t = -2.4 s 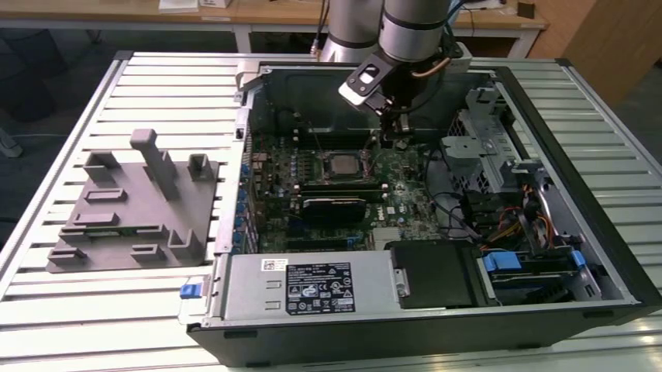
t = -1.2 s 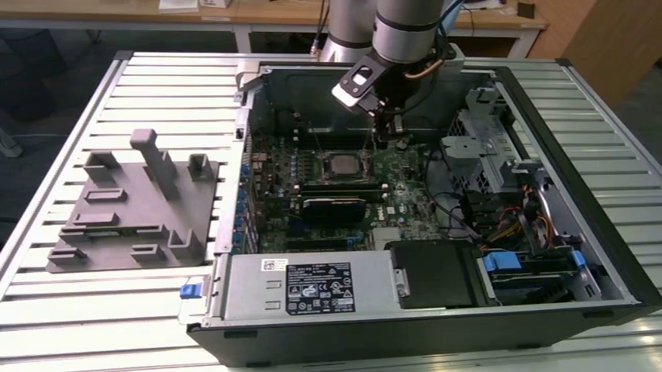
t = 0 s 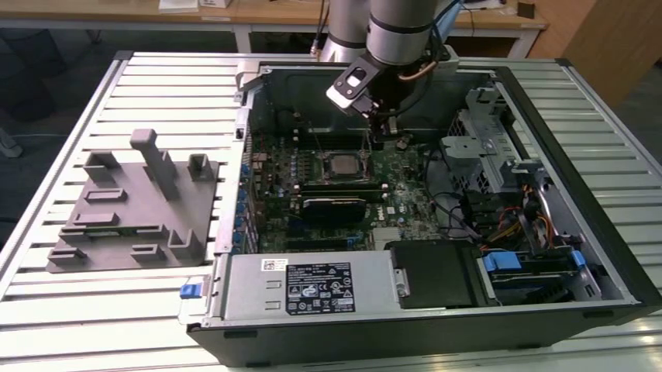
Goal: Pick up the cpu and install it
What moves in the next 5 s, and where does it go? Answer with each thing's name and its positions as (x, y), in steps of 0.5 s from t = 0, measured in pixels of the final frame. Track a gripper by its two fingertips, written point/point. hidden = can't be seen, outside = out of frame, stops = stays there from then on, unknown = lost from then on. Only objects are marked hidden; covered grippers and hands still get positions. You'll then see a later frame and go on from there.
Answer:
metal CPU socket lever: (365, 154) (364, 155) (363, 156) (361, 157) (360, 158) (359, 159) (358, 160) (357, 161) stops
gripper: (375, 153)/(375, 153) (373, 153)/(373, 153) (368, 154)/(368, 154) (358, 156)/(358, 156) (352, 157)/(352, 157) (349, 159)/(349, 159) (348, 161)/(348, 160) stops

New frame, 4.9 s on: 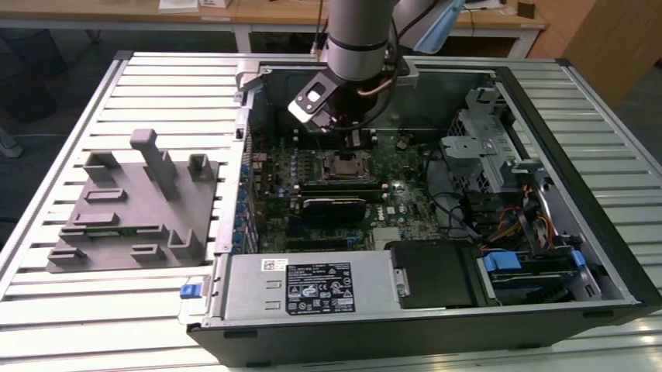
metal CPU socket lever: (355, 164) (352, 167) (350, 169) (348, 172) stops
gripper: (345, 163)/(345, 162) (340, 164)/(340, 163) (334, 165)/(334, 165) (333, 167)/(333, 167) (333, 169)/(332, 169) (334, 169)/(334, 169) (337, 169)/(337, 169) (338, 165)/(338, 165) (338, 164)/(338, 163) (343, 164)/(343, 163) (347, 164)/(347, 163)

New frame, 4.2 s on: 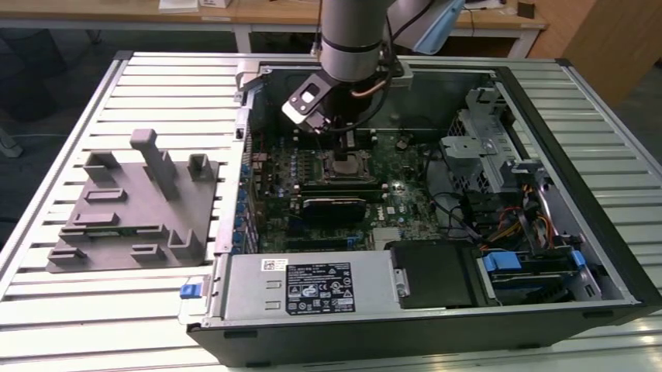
gripper: (340, 164)/(340, 163) (344, 164)/(344, 163) (348, 164)/(348, 163) (350, 163)/(350, 163) (350, 163)/(350, 163) (350, 163)/(350, 163) (350, 162)/(350, 162) (351, 155)/(351, 155) stops

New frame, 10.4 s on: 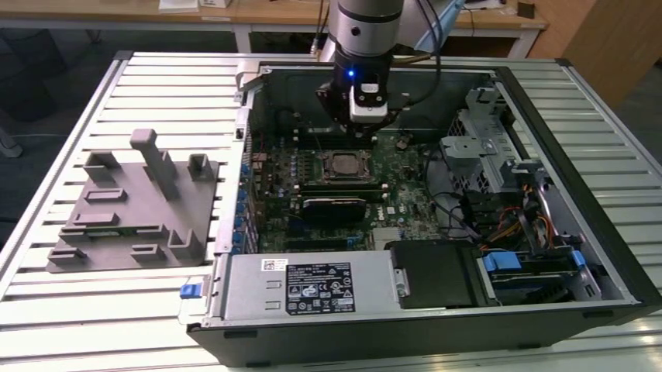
gripper: (351, 149)/(351, 148) (351, 149)/(351, 148) (351, 149)/(350, 149) (351, 149)/(350, 149) (349, 149)/(349, 149) (347, 149)/(347, 149) (346, 149)/(346, 149) (343, 149)/(342, 149) (335, 149)/(334, 149) stops

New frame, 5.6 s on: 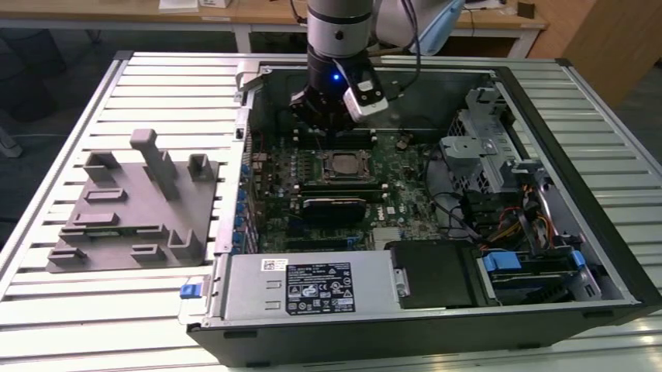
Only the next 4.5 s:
gripper: (330, 150)/(330, 150) (329, 150)/(329, 150) (326, 150)/(325, 150) (320, 150)/(320, 150) (316, 150)/(315, 150) (312, 149)/(312, 149) (310, 146)/(309, 146) (307, 144)/(307, 144) stops

